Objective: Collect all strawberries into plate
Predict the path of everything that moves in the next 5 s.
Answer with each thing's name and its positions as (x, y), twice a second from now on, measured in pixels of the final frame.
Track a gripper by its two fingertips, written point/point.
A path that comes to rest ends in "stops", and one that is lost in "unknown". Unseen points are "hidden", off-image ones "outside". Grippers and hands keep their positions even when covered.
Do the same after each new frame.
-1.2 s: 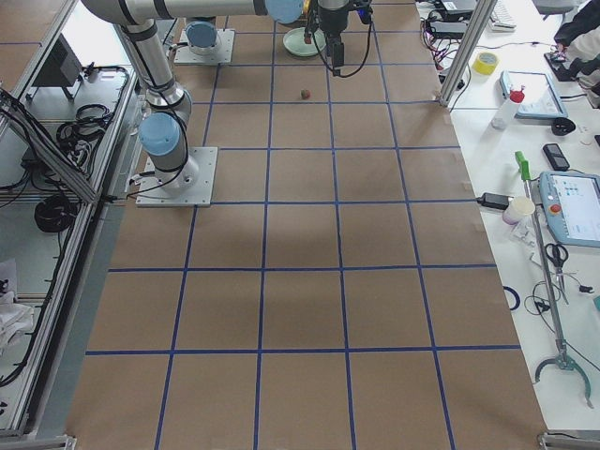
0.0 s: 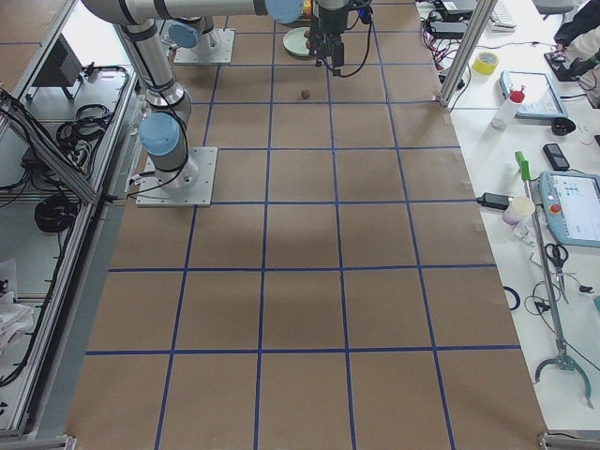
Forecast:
small red strawberry: (305, 94) (305, 94) hidden hidden hidden hidden hidden (317, 39) stops
robot's left gripper: (311, 57)/(318, 68) (305, 79)/(316, 88) (302, 87)/(311, 96) (306, 91)/(310, 95) (320, 61)/(322, 65) (314, 35)/(316, 39) (307, 34)/(308, 38) (310, 25)/(312, 36) (321, 4)/(323, 17) outside outside

